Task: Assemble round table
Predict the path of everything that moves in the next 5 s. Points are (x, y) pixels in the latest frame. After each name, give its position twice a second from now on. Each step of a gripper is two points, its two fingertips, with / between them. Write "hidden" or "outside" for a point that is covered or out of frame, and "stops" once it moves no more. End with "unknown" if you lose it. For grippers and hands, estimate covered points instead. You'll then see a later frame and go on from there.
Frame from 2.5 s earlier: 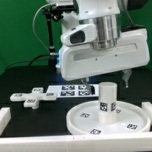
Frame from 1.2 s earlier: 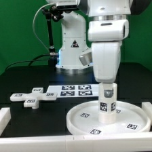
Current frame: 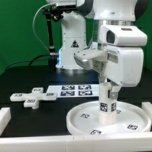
gripper: (112, 97)/(104, 92) (110, 97)/(105, 92) (106, 97)/(108, 92) (104, 96)/(114, 92) (101, 95)/(117, 93) (100, 94)/(117, 94) (100, 94)/(117, 95) (103, 92)/(115, 96) (105, 92)/(113, 97) (108, 92)/(111, 97) (107, 88)/(119, 96)

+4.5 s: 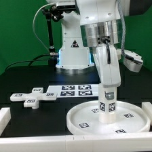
gripper: (108, 92)/(111, 97) (107, 88)/(119, 96) (107, 89)/(121, 96) (101, 85)/(123, 88) (99, 85)/(121, 87) (88, 85)/(112, 85) (76, 87)/(100, 84) (69, 89)/(91, 84) (42, 88)/(64, 83) (30, 88)/(52, 83) (26, 90)/(47, 84)

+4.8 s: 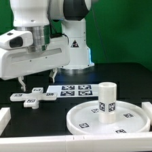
white cross-shaped table base: (34, 98) (34, 98) (34, 98) (34, 98) (34, 98) (34, 98) (34, 98) (36, 96) (39, 92) (58, 81) (69, 75)
gripper: (27, 90)/(48, 84) (23, 93)/(43, 87) (21, 97)/(41, 90) (23, 99)/(43, 92) (24, 100)/(43, 92) (24, 100)/(43, 92) (24, 102)/(42, 94) (27, 102)/(40, 96) (27, 100)/(40, 95) (51, 78)/(66, 74) (60, 78)/(76, 74)

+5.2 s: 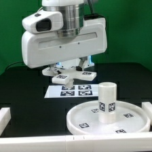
white round tabletop: (109, 119) (109, 119) (109, 119) (109, 119) (109, 119) (108, 119) (107, 118) (105, 118) stops
white cylindrical table leg: (107, 103) (107, 103) (107, 103) (107, 103) (107, 103) (107, 102) (106, 101) (104, 101) stops
white cross-shaped table base: (69, 76) (92, 69) (104, 68) (109, 70) (110, 73) (109, 73) (107, 75) (106, 78) (104, 80) stops
gripper: (61, 78)/(78, 73) (90, 67)/(108, 64) (93, 69)/(111, 66) (100, 74)/(117, 70) (101, 75)/(118, 71) (99, 75)/(116, 71) (99, 76)/(115, 72) (96, 82)/(113, 78) (95, 82)/(112, 78) (95, 82)/(112, 78) (94, 81)/(114, 80)

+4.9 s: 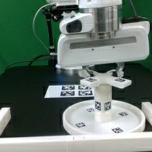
white round tabletop: (104, 119) (106, 119) (108, 119) stops
white cylindrical table leg: (103, 102) (105, 102) (107, 102) stops
white cross-shaped table base: (104, 80) (106, 80) (108, 80) stops
gripper: (94, 81)/(113, 80) (98, 80)/(115, 81) (103, 79)/(115, 83) (105, 79)/(112, 84) (105, 74)/(115, 81) (107, 63)/(119, 68) (104, 66)/(127, 68) (100, 67)/(128, 66) (98, 69)/(126, 65) (100, 69)/(120, 63) (101, 70)/(114, 63)

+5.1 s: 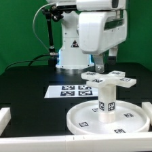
gripper: (102, 70)/(111, 64) (104, 72)/(103, 65) (111, 77)/(105, 69) (109, 81)/(104, 72) (108, 84)/(103, 74) (107, 82)/(103, 76) (105, 82)/(104, 76) (100, 82)/(109, 76) (97, 80)/(112, 77) (97, 79)/(116, 78) (99, 78)/(117, 79)

